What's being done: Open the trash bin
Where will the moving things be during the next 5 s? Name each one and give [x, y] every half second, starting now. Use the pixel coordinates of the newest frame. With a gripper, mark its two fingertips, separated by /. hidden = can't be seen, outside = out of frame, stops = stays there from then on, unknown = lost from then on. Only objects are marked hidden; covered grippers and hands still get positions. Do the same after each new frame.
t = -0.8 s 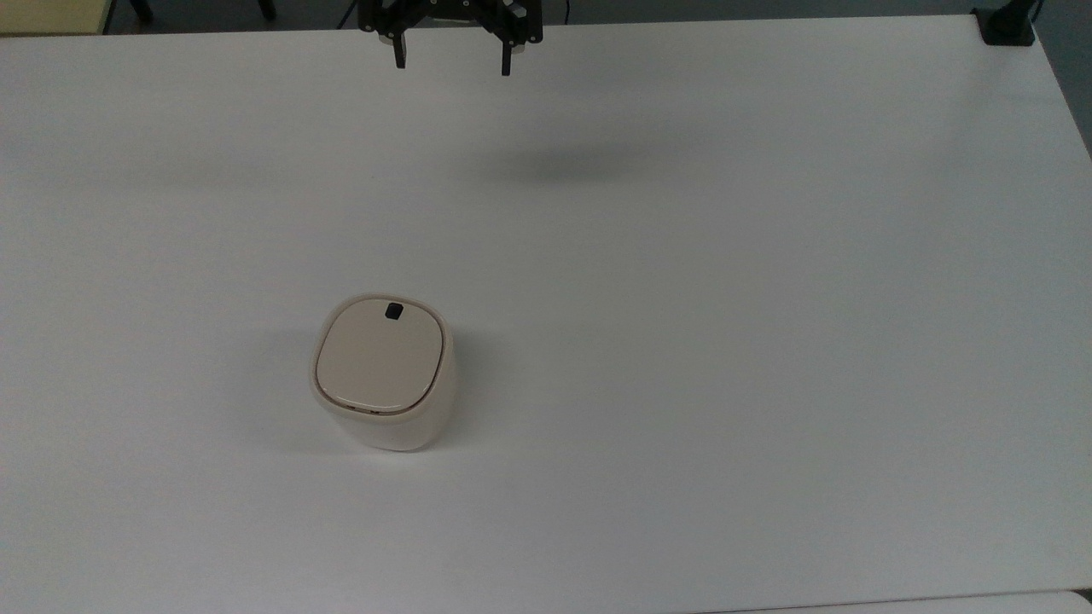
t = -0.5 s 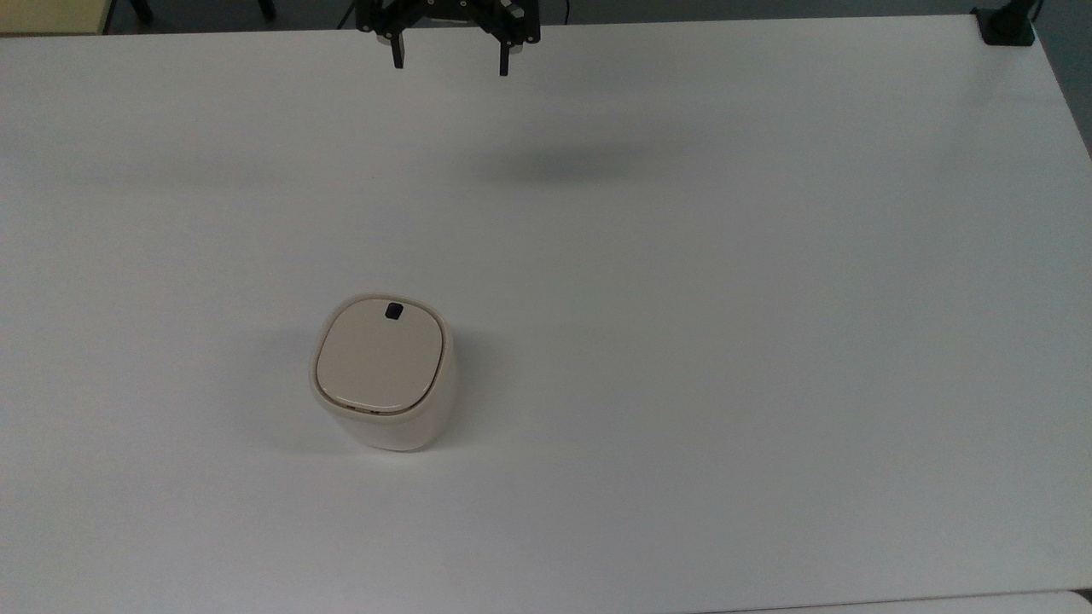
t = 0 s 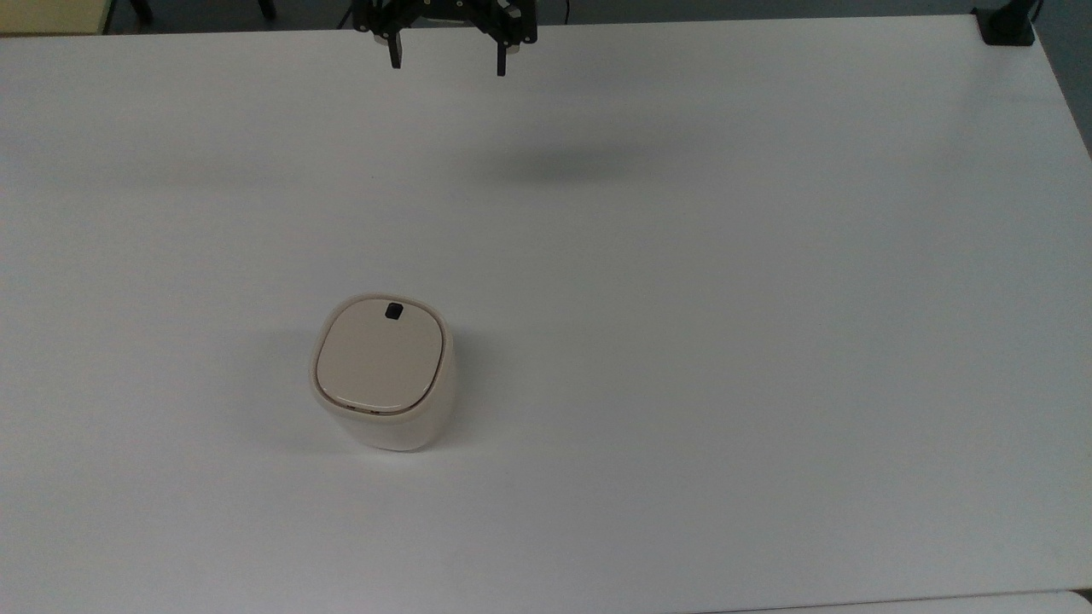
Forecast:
gripper: [404, 64]/[498, 71] [419, 72]/[484, 75] [451, 86]/[452, 86] [426, 171]/[427, 171] [395, 256]/[395, 256] [372, 302]/[373, 303] [376, 321]/[377, 322] [376, 323]/[377, 323] [377, 324]/[377, 324] [371, 311]/[372, 311] [432, 170]/[433, 170]

